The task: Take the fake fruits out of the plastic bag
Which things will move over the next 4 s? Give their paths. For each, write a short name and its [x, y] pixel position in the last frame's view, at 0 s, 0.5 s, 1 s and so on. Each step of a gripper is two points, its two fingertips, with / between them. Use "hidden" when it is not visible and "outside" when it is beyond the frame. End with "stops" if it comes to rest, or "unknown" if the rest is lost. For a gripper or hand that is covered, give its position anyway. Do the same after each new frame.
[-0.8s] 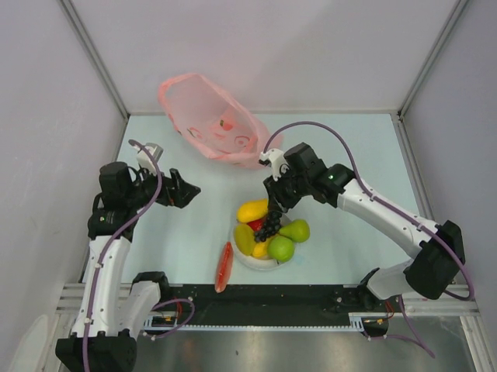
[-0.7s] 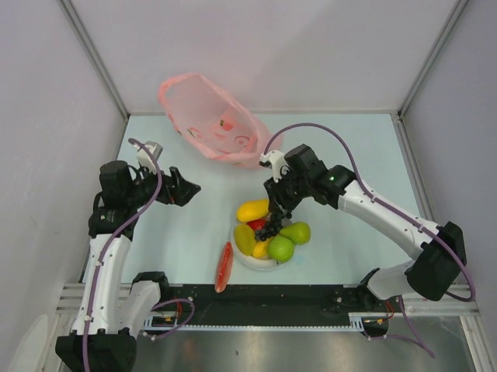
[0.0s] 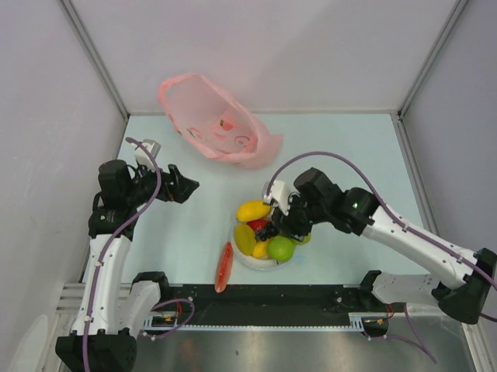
red watermelon slice: [224, 267] hidden hidden hidden hidden hidden [257, 257] stops
robot's left gripper: [176, 177]/[197, 182] [164, 174]/[188, 178] [161, 176]/[186, 181] [161, 177]/[186, 182] [162, 176]/[186, 181] [163, 174]/[187, 178] [164, 173]/[187, 177] [164, 172]/[187, 175] [162, 171]/[185, 173]
robot's right gripper: [282, 234]/[286, 220] [236, 277]/[227, 262] [226, 280]/[215, 269] [212, 275]/[212, 275] [192, 257]/[192, 257] [227, 244]/[227, 244] [249, 248]/[249, 248] [247, 257]/[249, 249] [238, 254]/[247, 230]

